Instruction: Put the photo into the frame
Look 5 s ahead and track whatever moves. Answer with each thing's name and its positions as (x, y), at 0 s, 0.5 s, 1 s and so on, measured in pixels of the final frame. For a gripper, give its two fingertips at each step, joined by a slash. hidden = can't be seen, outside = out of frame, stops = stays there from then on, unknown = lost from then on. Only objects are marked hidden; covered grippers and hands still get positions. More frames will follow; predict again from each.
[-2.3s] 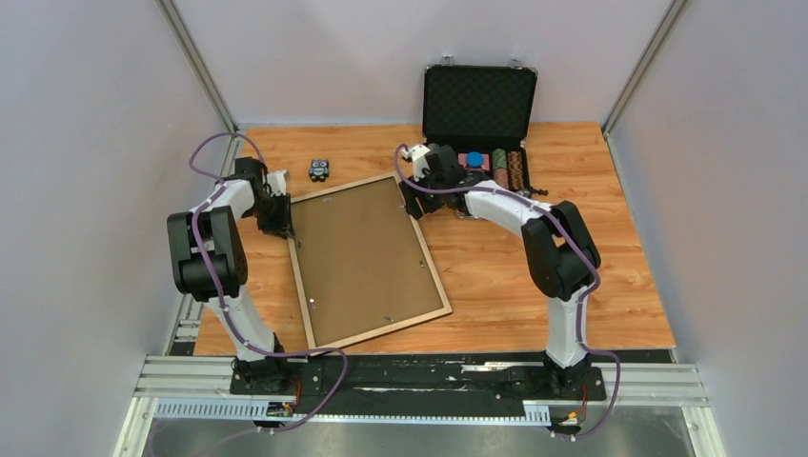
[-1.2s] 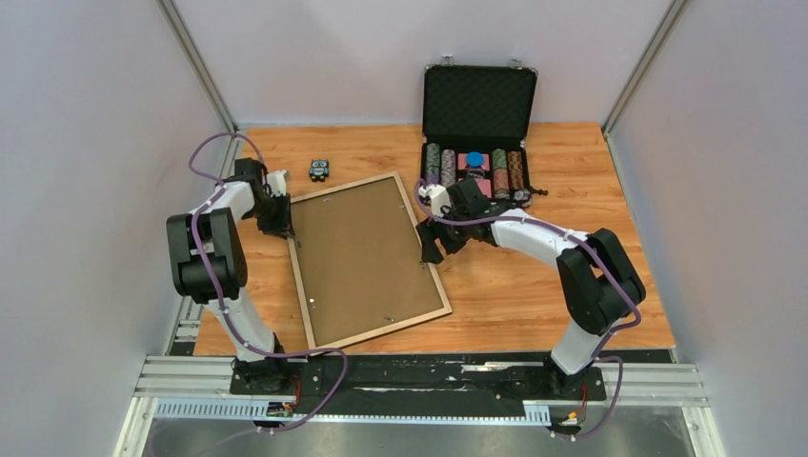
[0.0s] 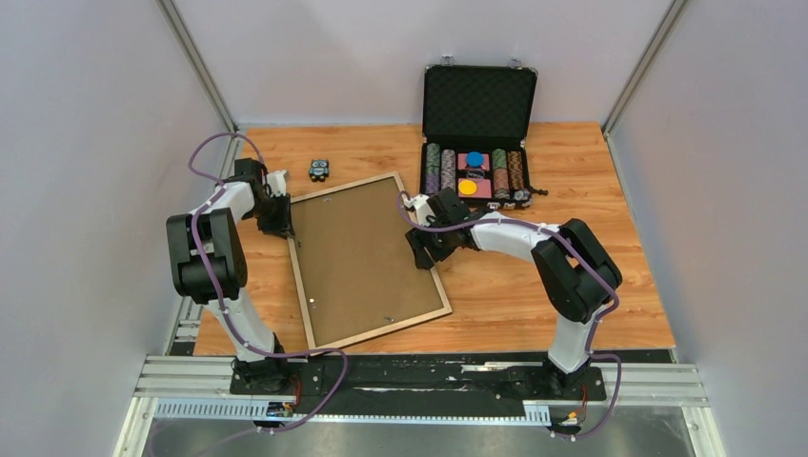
robot's left gripper: (289, 236)/(295, 236) (289, 236)/(295, 236) (289, 236)/(295, 236) (289, 236)/(295, 236) (290, 236)/(295, 236) (294, 236)/(298, 235) (299, 237)/(303, 237) (300, 242)/(314, 242) (300, 244)/(314, 246) (301, 244)/(308, 245) (300, 244)/(316, 247)
robot's right gripper: (417, 266)/(431, 255) (422, 262)/(429, 256) (423, 261)/(429, 256) (423, 265)/(429, 257) (425, 255)/(437, 244) (416, 242)/(429, 233) (423, 237)/(428, 235) stops

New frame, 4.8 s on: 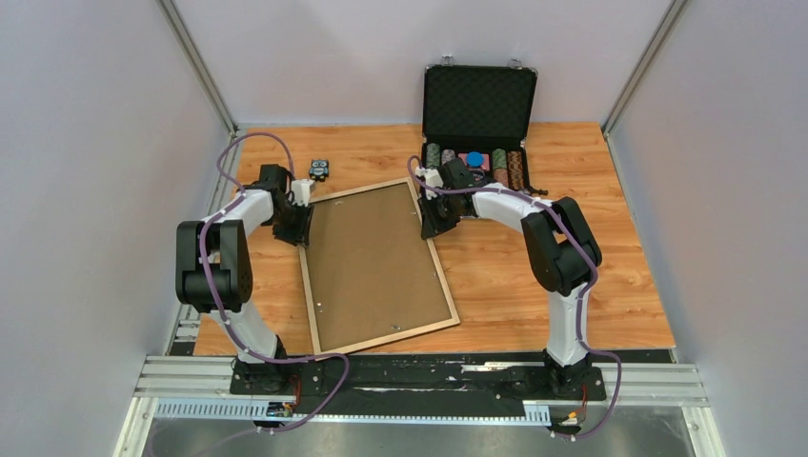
wooden picture frame: (370, 265) (370, 265) (370, 265) (370, 265) (370, 265) (370, 265) (370, 265) (370, 265) (368, 262) (365, 253) (366, 247)
robot's left gripper: (300, 244)/(310, 246) (300, 244)/(316, 247) (300, 244)/(309, 246) (301, 244)/(309, 245) (300, 241)/(313, 244) (301, 241)/(310, 243) (301, 241)/(309, 243) (298, 239)/(319, 244) (280, 225)/(310, 231) (286, 243)/(314, 253) (290, 259)/(313, 267)
robot's right gripper: (425, 236)/(430, 234) (425, 236)/(430, 234) (425, 236)/(430, 234) (425, 236)/(430, 234) (425, 236)/(430, 234) (425, 236)/(430, 234) (425, 236)/(430, 234) (425, 236)/(430, 234) (421, 232)/(426, 232) (416, 218)/(421, 218) (417, 212)/(421, 213)

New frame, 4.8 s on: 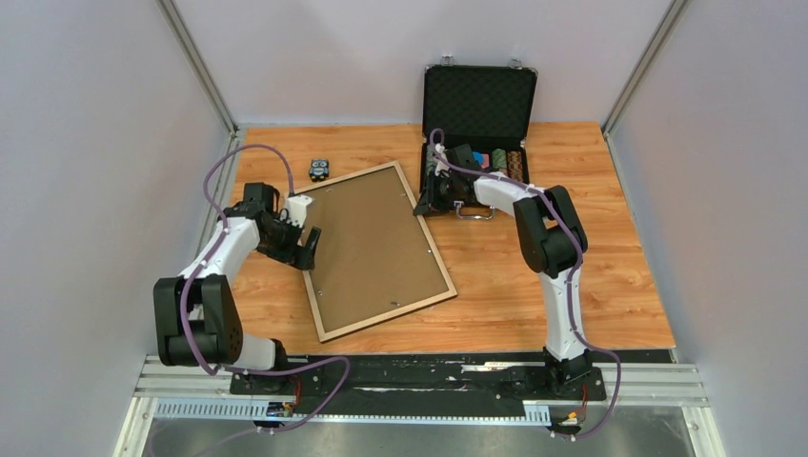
robot's left gripper: (286, 257)/(313, 267) (299, 262)/(312, 266) (301, 257)/(310, 259) (294, 233)/(305, 235) (287, 235)/(313, 241) (292, 253)/(311, 258) (293, 255)/(310, 259) (293, 258)/(310, 263) (294, 259)/(305, 262) stops
robot's right gripper: (417, 212)/(421, 213) (417, 213)/(421, 214) (414, 214)/(425, 216) (415, 218)/(429, 219) (416, 224)/(430, 223) stops

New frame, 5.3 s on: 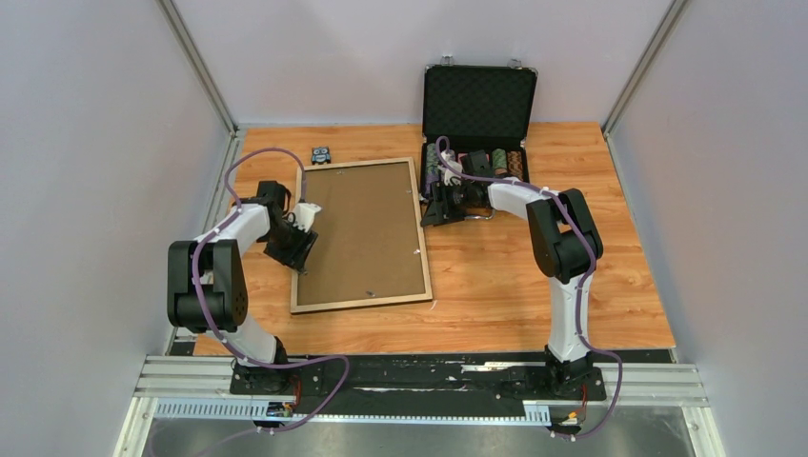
wooden picture frame: (359, 234) (359, 234) (359, 234) (359, 234) (359, 234) (359, 234) (359, 234) (359, 234) (358, 234) (362, 234) (377, 249)
robot's left gripper: (287, 263)/(303, 272) (286, 255)/(308, 265) (292, 260)/(313, 270) (292, 261)/(311, 269) (292, 262)/(307, 269) (292, 263)/(304, 269) (289, 262)/(306, 271) (276, 248)/(304, 264) (274, 247)/(303, 262) (274, 247)/(303, 262) (274, 240)/(303, 255)

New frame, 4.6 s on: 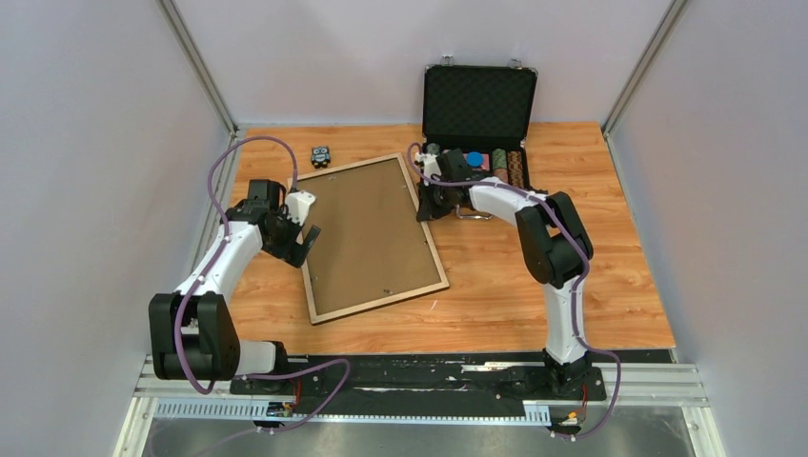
wooden picture frame: (364, 235) (382, 255) (400, 266) (414, 273) stops
robot's left gripper: (274, 246)/(303, 262) (277, 240)/(306, 255) (295, 231)/(322, 243) (321, 231)/(344, 245) (325, 229)/(344, 241) (331, 231)/(345, 240) (334, 232)/(344, 239) (333, 232)/(342, 239) (332, 232)/(340, 239) (331, 232)/(338, 238) (316, 231)/(332, 246)
robot's right gripper: (420, 220)/(422, 219) (433, 225)/(434, 223) (451, 228)/(452, 225) stops

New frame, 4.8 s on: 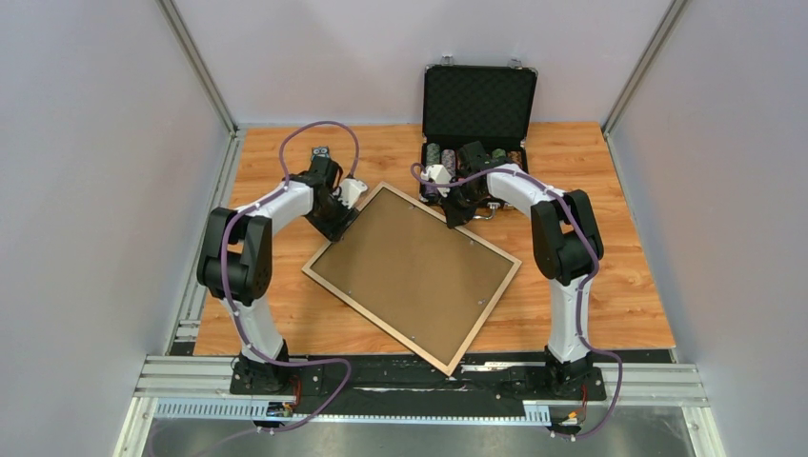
wooden picture frame: (414, 273) (414, 273) (398, 270) (383, 269) (383, 269) (383, 269) (383, 269) (389, 271) (397, 277) stops
robot's left gripper: (324, 228)/(338, 241) (306, 232)/(323, 244) (302, 245)/(320, 251) (290, 251)/(311, 258) (292, 250)/(314, 256) (293, 237)/(316, 243) (303, 241)/(322, 246) (305, 254)/(321, 262) (309, 271)/(320, 281) (303, 257)/(321, 270) (293, 242)/(317, 254)
robot's right gripper: (450, 227)/(451, 225) (450, 226)/(451, 225) (426, 222)/(427, 219) (407, 218)/(411, 207) (432, 233)/(442, 221) (473, 249)/(488, 241) (470, 256)/(484, 251) (471, 241)/(484, 239) (471, 232)/(484, 229) (479, 244)/(496, 240) (474, 261)/(490, 256)

